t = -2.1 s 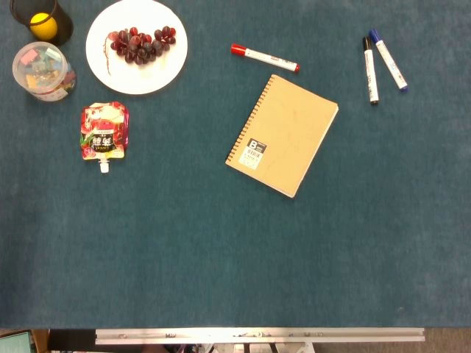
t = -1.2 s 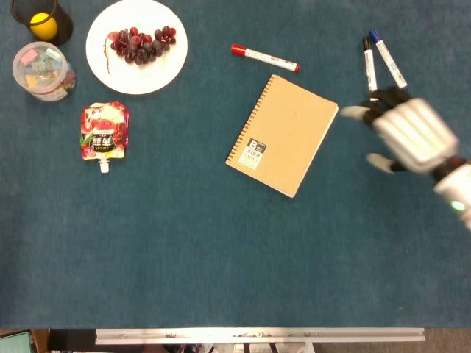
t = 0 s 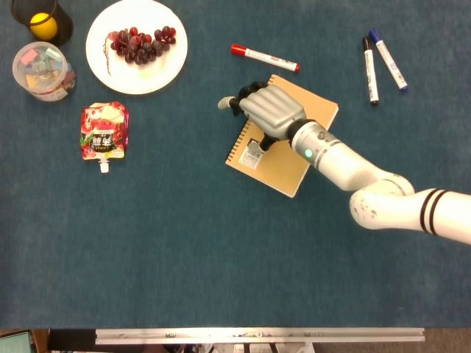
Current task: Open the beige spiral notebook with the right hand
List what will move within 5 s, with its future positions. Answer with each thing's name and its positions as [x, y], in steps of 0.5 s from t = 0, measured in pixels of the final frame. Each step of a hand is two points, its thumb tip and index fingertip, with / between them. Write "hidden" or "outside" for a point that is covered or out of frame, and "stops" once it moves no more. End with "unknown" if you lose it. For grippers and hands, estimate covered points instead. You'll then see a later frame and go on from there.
beige spiral notebook: [282, 135] [282, 135] [305, 143] [305, 143] [305, 143] [305, 143] [302, 139] [295, 130] [293, 126] [309, 129] [360, 148]
five-fingered robot hand: [250, 147]/[219, 105] [254, 151]/[225, 115] [300, 162]/[266, 122] [332, 174]/[306, 140] [338, 179]/[315, 151] [332, 180]/[308, 154] [326, 175]/[305, 152] [319, 165]/[303, 149] [315, 154]/[301, 140] [330, 149]/[318, 137] [370, 155]/[357, 144]

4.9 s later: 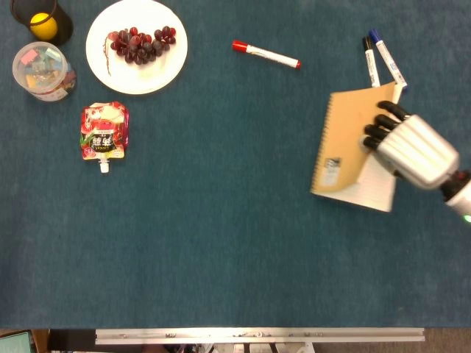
beige spiral notebook: [357, 147] [374, 153] [353, 152] [344, 154] stops
five-fingered robot hand: [375, 154]/[364, 143] [348, 157]/[330, 148] [305, 164]/[281, 150] [293, 170]/[253, 142] [301, 162]/[255, 123] [345, 147]/[306, 97] [397, 136]/[367, 71] [406, 134]/[380, 67] [400, 149]/[370, 88] [399, 158]/[367, 99] [393, 150]/[362, 88]

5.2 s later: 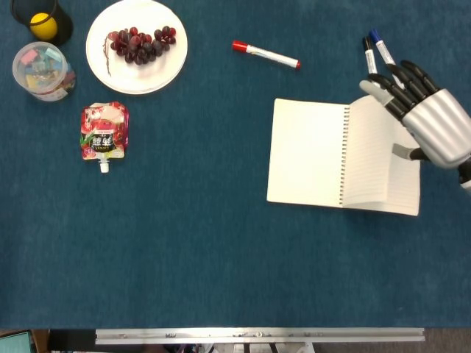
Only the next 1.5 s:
five-fingered robot hand: [391, 148]/[361, 85] [395, 134]/[377, 67] [361, 151]/[330, 93] [356, 167]/[321, 119]

